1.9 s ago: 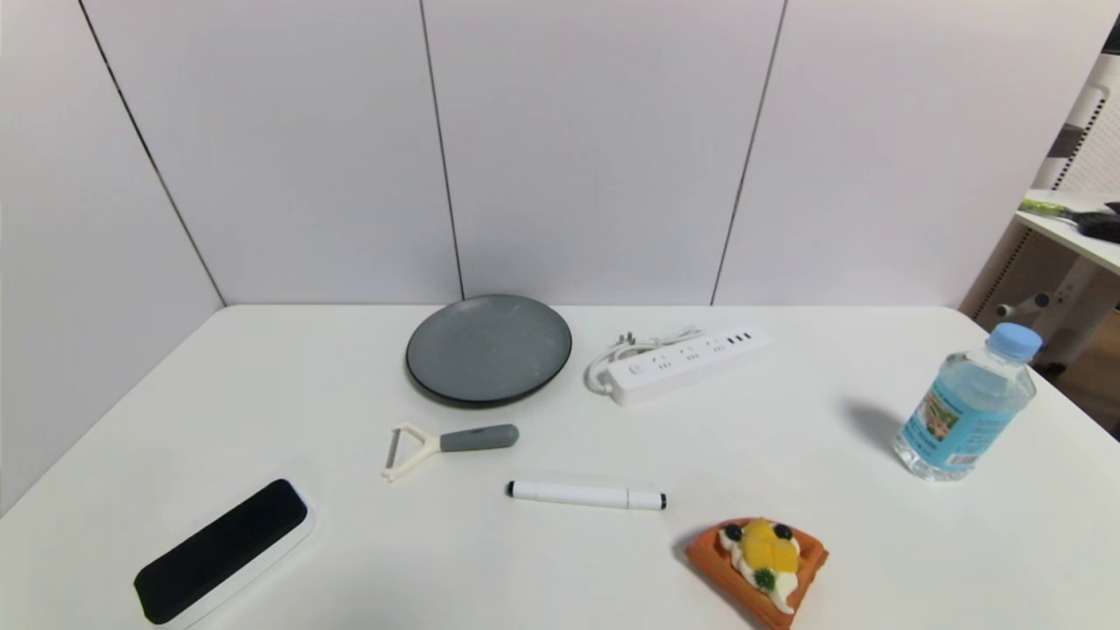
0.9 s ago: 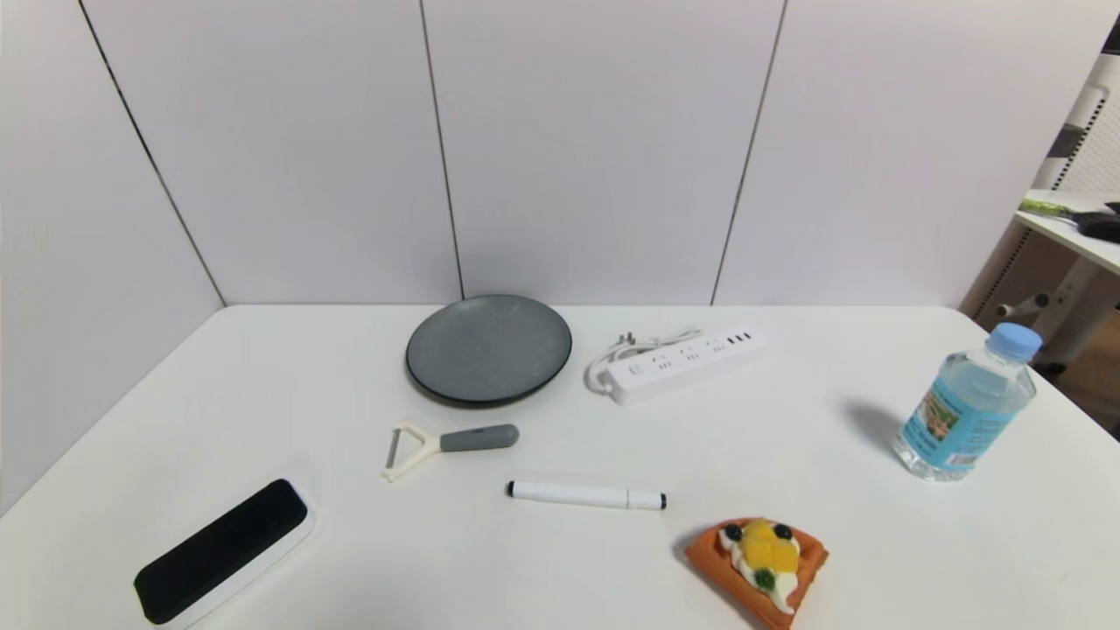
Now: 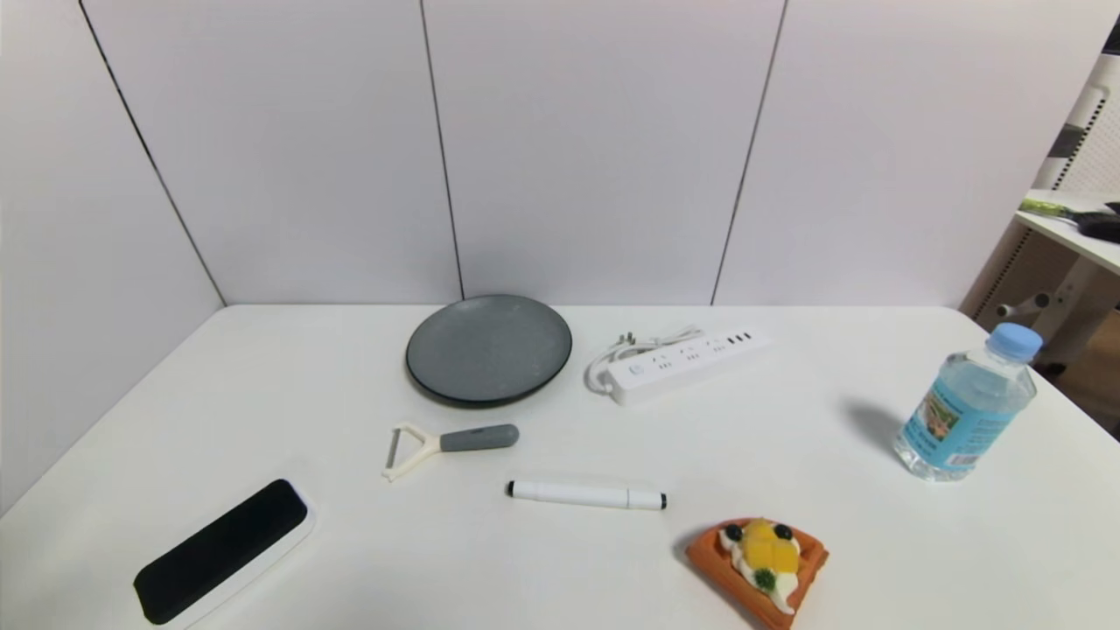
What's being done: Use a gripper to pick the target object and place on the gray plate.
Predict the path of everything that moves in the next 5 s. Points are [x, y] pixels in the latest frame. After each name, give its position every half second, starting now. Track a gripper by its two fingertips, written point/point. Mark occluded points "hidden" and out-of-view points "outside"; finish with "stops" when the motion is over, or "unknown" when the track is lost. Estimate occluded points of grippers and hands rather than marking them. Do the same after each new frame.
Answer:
robot's left gripper: outside outside/[264, 45] [551, 82]/[633, 134] [624, 209]/[689, 259] [662, 255]/[716, 301] [669, 292]/[716, 340] [662, 319]/[702, 370] [649, 329]/[687, 377] [638, 325]/[678, 368] [643, 329]/[684, 372] [651, 341]/[693, 384]

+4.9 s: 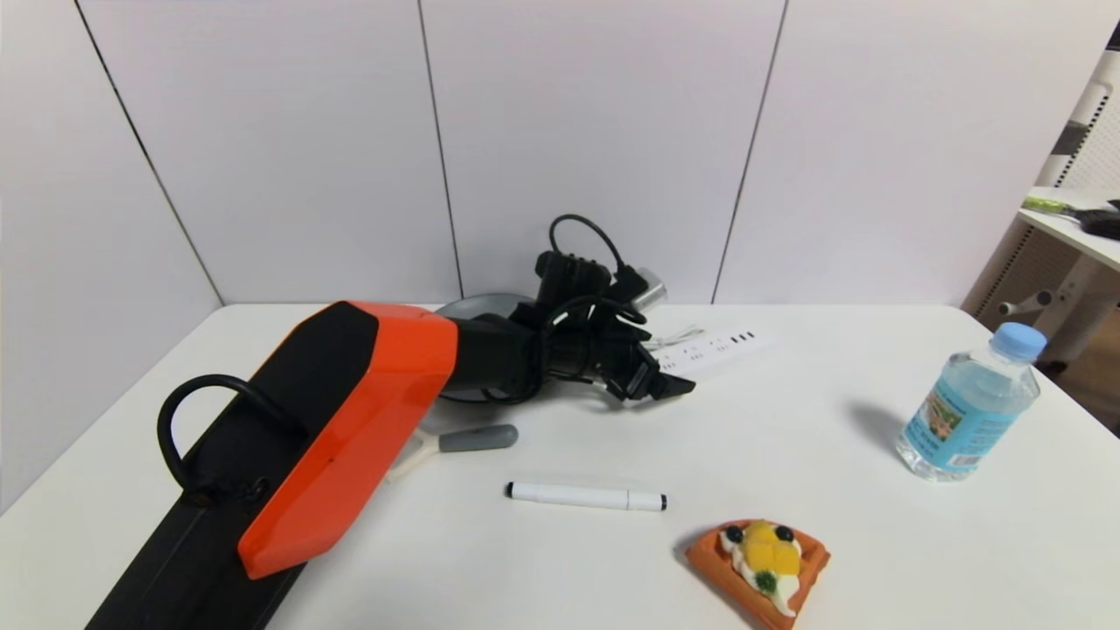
white power strip: [684, 362] [688, 364] [688, 364] [683, 358] [672, 323] [639, 241] [569, 150] [527, 165] [511, 242] [497, 292] [495, 309]
robot's left gripper: [650, 338]/[691, 383] [650, 345]/[693, 386] [657, 355]/[685, 383] [663, 359]/[684, 379] [660, 306]/[682, 326] [606, 223]/[629, 245] [543, 112]/[571, 134] [480, 129]/[507, 149] [493, 218]/[515, 236] [475, 274]/[495, 292] [473, 295]/[493, 313]

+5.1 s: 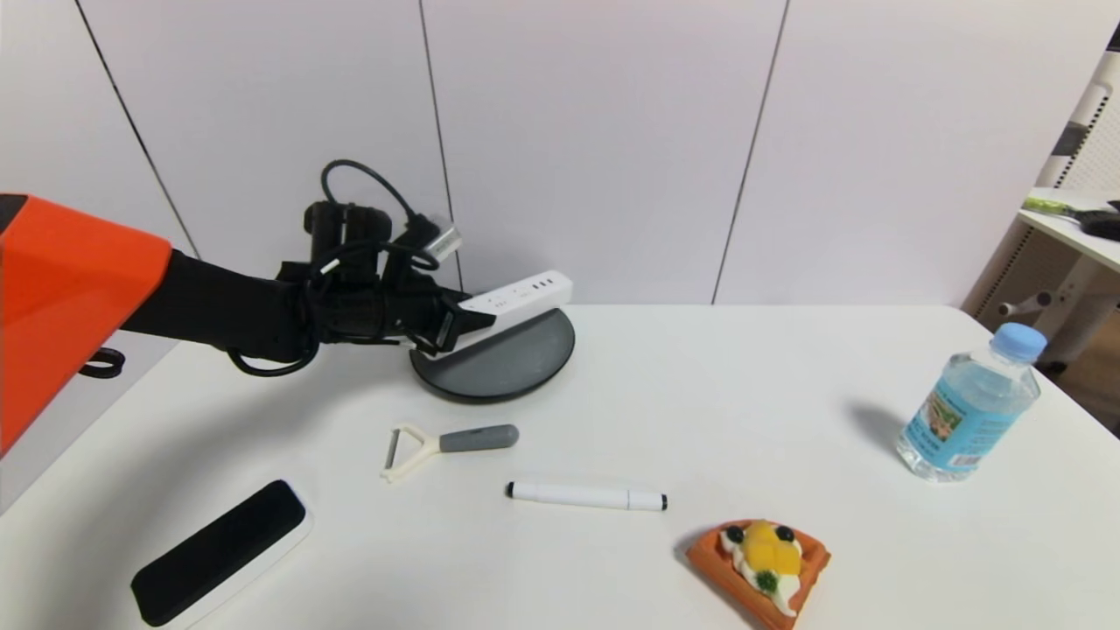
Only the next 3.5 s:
robot's left gripper: [473, 298]/[493, 315] [464, 281]/[499, 309] [355, 169]/[418, 199] [58, 134]/[181, 166] outside/[122, 496] outside outside outside

